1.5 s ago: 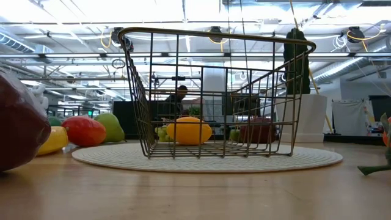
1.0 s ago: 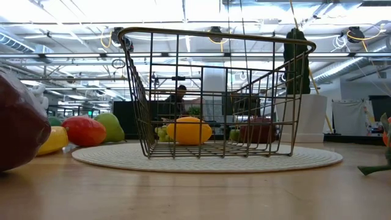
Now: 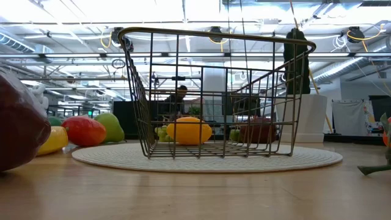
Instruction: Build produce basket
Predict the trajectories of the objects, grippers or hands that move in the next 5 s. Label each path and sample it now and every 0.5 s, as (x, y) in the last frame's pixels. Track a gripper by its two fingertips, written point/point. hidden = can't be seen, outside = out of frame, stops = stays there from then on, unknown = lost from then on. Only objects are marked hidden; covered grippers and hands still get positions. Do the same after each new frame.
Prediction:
green pear: hidden hidden (214, 0) (206, 19) (209, 64) (220, 97) (222, 106) (222, 109) (221, 115) (220, 122) (219, 124)
yellow lemon: (189, 131) (189, 131) (189, 131) (189, 131) (189, 131) (189, 131) (189, 131) (187, 131) (181, 131) (175, 131) (173, 131)
robot's left gripper: outside outside outside outside outside outside outside outside outside (119, 20)/(123, 11) (77, 64)/(89, 60)
robot's right gripper: outside outside outside outside (228, 35)/(229, 35) (229, 66)/(229, 66) (233, 73)/(233, 73) (231, 75)/(233, 77) (214, 60)/(220, 68) (205, 25)/(210, 35) (222, 31)/(226, 38)

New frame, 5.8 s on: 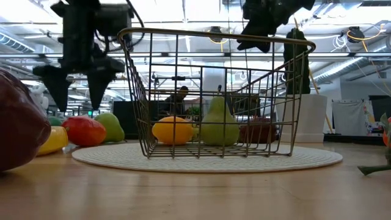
red-orange mango: (83, 131) (84, 131) (86, 124) (103, 64) hidden hidden hidden hidden hidden hidden hidden
green apple: (108, 128) (108, 128) (117, 129) (116, 129) (120, 129) (115, 129) (120, 129) (119, 129) (116, 129) stops
robot's left gripper: (66, 113)/(96, 112) (73, 130)/(97, 132) (78, 130)/(97, 128) (100, 80)/(116, 66) outside outside outside outside outside outside outside
robot's right gripper: (239, 40)/(240, 47) (243, 43)/(243, 49) (229, 29)/(230, 37) (220, 13)/(223, 24) outside/(216, 6) outside outside outside/(215, 1) outside/(215, 9) outside/(216, 10) outside/(215, 5)

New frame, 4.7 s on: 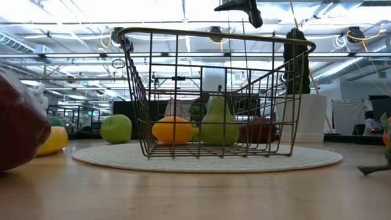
red-orange mango: hidden hidden hidden hidden (214, 12) (218, 51) (218, 81) (204, 128) stops
robot's left gripper: outside outside outside outside (210, 7)/outside (221, 70)/(230, 37) (219, 95)/(230, 61) (216, 61)/(221, 6) outside outside outside
robot's right gripper: outside/(216, 10) outside/(215, 2) outside outside outside/(260, 1) (271, 1)/(270, 7) outside/(274, 5) (289, 10)/(291, 19) (320, 20)/(325, 29) (347, 41)/(365, 50) (372, 51)/(390, 62)

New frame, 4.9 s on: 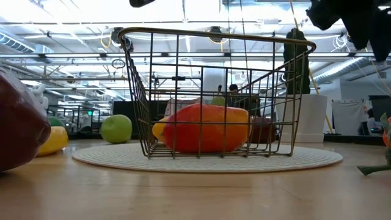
orange bell pepper: (390, 133) (390, 133) (390, 133) hidden (380, 86) (342, 49) (292, 0) hidden hidden hidden hidden
robot's right gripper: (363, 47)/(385, 56) outside outside outside outside (319, 28)/(346, 69) outside outside outside outside outside

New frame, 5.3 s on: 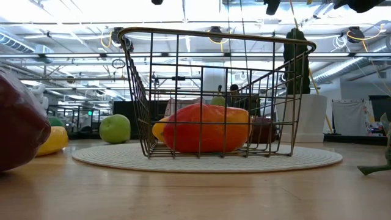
orange bell pepper: hidden hidden hidden (244, 1) hidden (192, 3) (191, 33) (191, 41) (183, 76) (183, 93) (182, 109)
robot's right gripper: outside outside outside outside/(239, 18) outside outside/(196, 24) (180, 17)/(196, 53) (183, 26)/(192, 57) (178, 63)/(183, 87) (187, 72)/(188, 93) (197, 40)/(191, 68)

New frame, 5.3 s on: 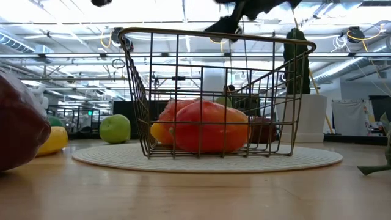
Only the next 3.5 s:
robot's left gripper: outside outside outside outside/(43, 47) outside/(36, 101) outside/(8, 103) outside/(48, 7) outside
robot's right gripper: (216, 2)/(207, 32) outside/(240, 14) outside/(242, 20) (246, 1)/(241, 23) outside/(242, 22) outside/(242, 22) outside/(242, 23) outside/(242, 20)

